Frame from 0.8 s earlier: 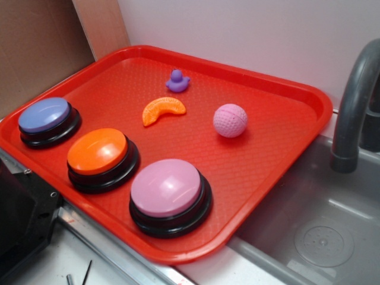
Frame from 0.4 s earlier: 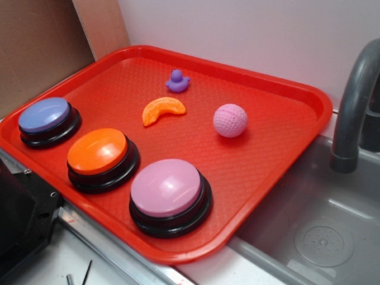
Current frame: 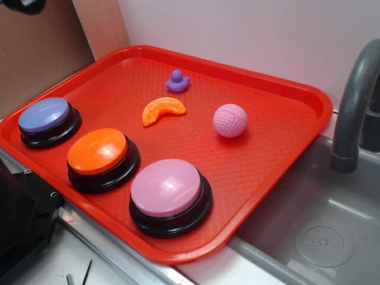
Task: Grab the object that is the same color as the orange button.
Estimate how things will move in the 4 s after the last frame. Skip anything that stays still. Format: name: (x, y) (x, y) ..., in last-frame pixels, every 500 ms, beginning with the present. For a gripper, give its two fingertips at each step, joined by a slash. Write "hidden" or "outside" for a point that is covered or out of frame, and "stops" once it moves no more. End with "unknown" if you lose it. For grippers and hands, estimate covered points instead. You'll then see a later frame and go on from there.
orange fruit slice toy: (163, 109) (163, 109) (163, 109) (162, 107) (161, 103) (160, 99) (154, 79) (147, 59) (141, 39)
robot's right gripper: outside/(40, 8) (77, 29)/(104, 41) (124, 59)/(150, 74) (143, 91)/(167, 109) (145, 101)/(168, 119) (150, 104)/(168, 118) (152, 106)/(165, 116) (143, 98)/(158, 107) (129, 43)/(148, 50)

